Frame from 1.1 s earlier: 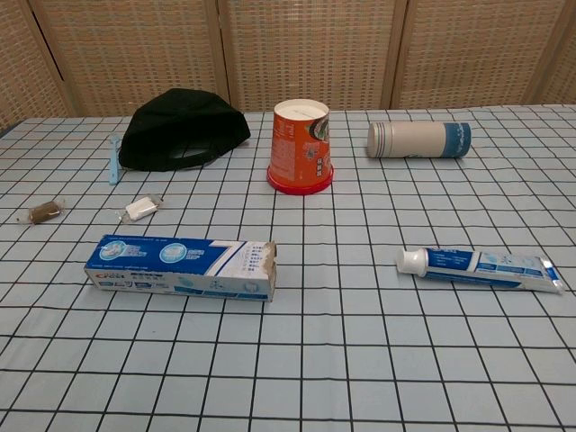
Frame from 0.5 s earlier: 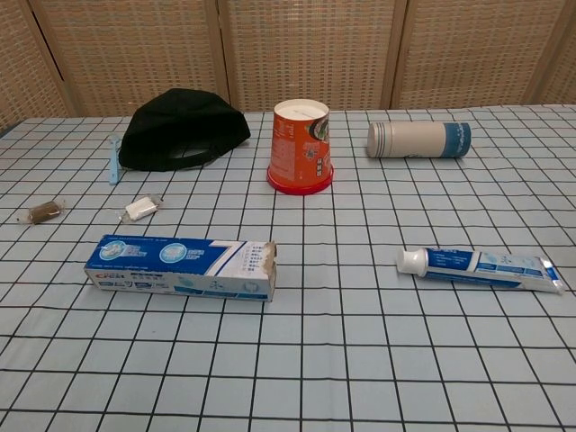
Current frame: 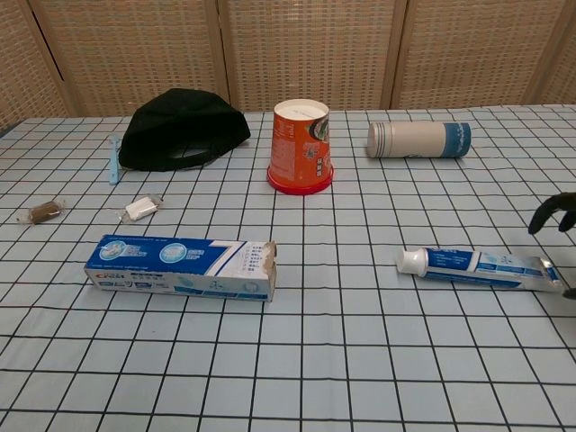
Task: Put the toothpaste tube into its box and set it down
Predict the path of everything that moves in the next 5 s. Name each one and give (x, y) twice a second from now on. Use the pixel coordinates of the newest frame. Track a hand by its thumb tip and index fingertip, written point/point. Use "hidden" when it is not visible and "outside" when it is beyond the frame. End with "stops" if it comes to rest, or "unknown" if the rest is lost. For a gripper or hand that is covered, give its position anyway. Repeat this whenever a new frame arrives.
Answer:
blue and white toothpaste tube: (481, 269) (481, 269) (482, 269) (485, 262) (494, 248) (512, 229) (535, 218) (543, 210) (544, 179) (549, 122) (548, 63)
blue and white toothpaste box: (182, 267) (182, 267) (182, 267) (182, 267) (182, 267) (182, 267) (182, 267) (183, 263) (195, 235) (213, 188) (231, 162)
left robot hand: outside outside outside outside outside outside (120, 282)/(180, 201) (153, 286)/(197, 225) (172, 257)/(190, 208) (190, 214)/(198, 164) (205, 190)/(210, 140)
right robot hand: (564, 294)/(532, 231) (517, 297)/(495, 246) (505, 292)/(492, 254) (507, 284)/(499, 251) (520, 268)/(517, 237) (548, 249)/(543, 215) (574, 238)/(570, 200) (574, 235)/(574, 195) outside outside outside

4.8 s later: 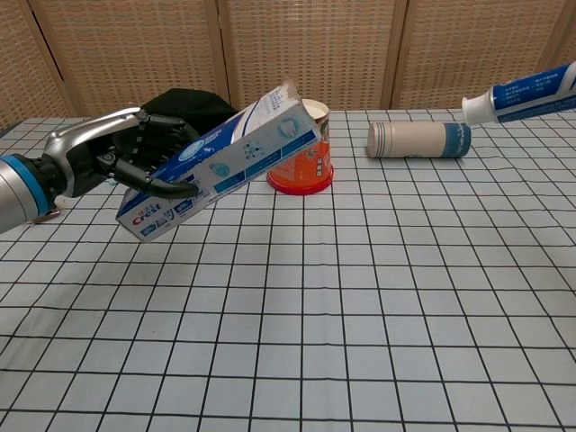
blue and white toothpaste tube: (555, 90) (537, 23) (489, 40) (466, 44) (442, 51) (418, 67) (392, 84) hidden hidden hidden hidden
blue and white toothpaste box: (221, 162) (245, 161) (258, 149) (264, 149) (276, 148) (297, 145) (327, 139) (355, 141) (301, 51) (274, 62) (208, 175)
left robot hand: (196, 190)/(201, 140) (219, 191)/(223, 139) (230, 181)/(241, 125) (235, 181)/(245, 127) (245, 181)/(253, 127) (263, 183)/(269, 127) (290, 182)/(292, 126) (320, 175)/(313, 124) (284, 79)/(266, 39) (247, 87)/(236, 41) (189, 192)/(196, 145)
right robot hand: outside outside outside outside (515, 29)/(500, 0) (486, 48)/(468, 7) (456, 63)/(440, 25) (470, 44)/(459, 0) outside outside outside

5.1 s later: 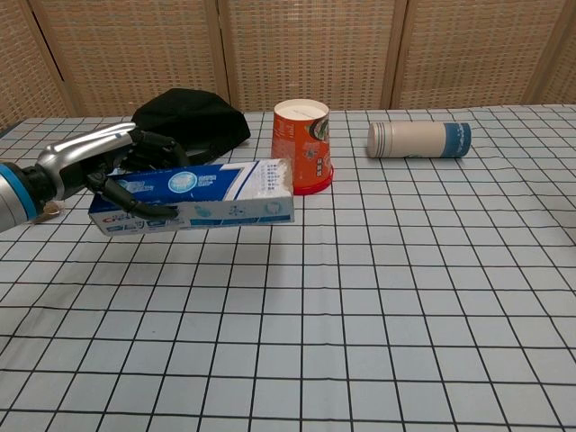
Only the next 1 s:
blue and white toothpaste box: (194, 197) (201, 252) (203, 254)
left robot hand: (177, 212)/(188, 166) (184, 269)/(203, 226) (157, 217)/(176, 112)

